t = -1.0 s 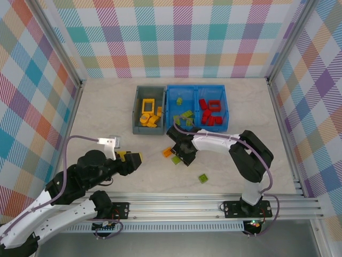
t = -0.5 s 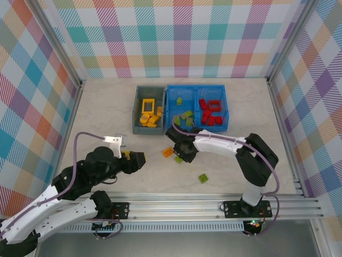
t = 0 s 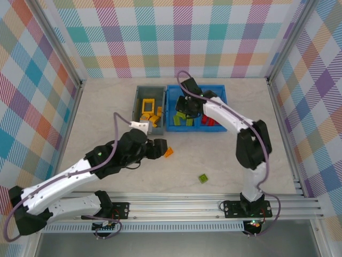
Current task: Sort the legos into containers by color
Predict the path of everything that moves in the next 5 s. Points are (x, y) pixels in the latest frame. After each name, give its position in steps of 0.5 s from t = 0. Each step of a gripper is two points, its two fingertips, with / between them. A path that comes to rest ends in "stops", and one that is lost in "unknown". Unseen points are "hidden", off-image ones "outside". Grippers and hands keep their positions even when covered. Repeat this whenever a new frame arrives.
green rectangular lego brick: (181, 115) (175, 109) stops
orange lego brick: (168, 152) (168, 152) (168, 152) (168, 152) hidden hidden (145, 119) (144, 123) (143, 123) hidden (144, 124)
robot's left gripper: (153, 142)/(165, 143) (165, 136)/(179, 137) (160, 140)/(177, 140) (154, 152)/(169, 147) (160, 155)/(175, 150) (163, 152)/(171, 149) (135, 120)/(144, 116) (142, 121)/(151, 121) (141, 122)/(153, 121) (148, 123)/(160, 122) (172, 161)/(183, 168)
robot's right gripper: (179, 108)/(183, 110) (173, 105)/(179, 107) (175, 105)/(185, 107) (181, 148)/(194, 143) (183, 168)/(195, 160) (184, 167)/(196, 159) (166, 163)/(178, 155) (164, 158)/(177, 150) (167, 159)/(180, 152) (195, 165)/(211, 168) (199, 176)/(212, 186)

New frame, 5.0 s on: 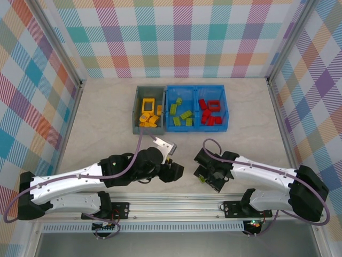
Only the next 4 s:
green square lego brick: (203, 178) (204, 178) (198, 162) (182, 113) (183, 108) stops
robot's left gripper: (172, 161)/(183, 168) (169, 163)/(180, 170) (153, 152)/(168, 157) (143, 131)/(160, 131) (146, 130)/(162, 129) (129, 123)/(148, 117) (87, 131)/(106, 119) (85, 141)/(104, 132) (100, 130)/(118, 125)
robot's right gripper: (199, 176)/(212, 186) (198, 174)/(206, 183) (193, 161)/(198, 164) (177, 106)/(182, 107) (179, 107)/(189, 108) (175, 92)/(194, 92) (252, 108)/(274, 116) (244, 130)/(263, 137) (234, 123)/(251, 126)

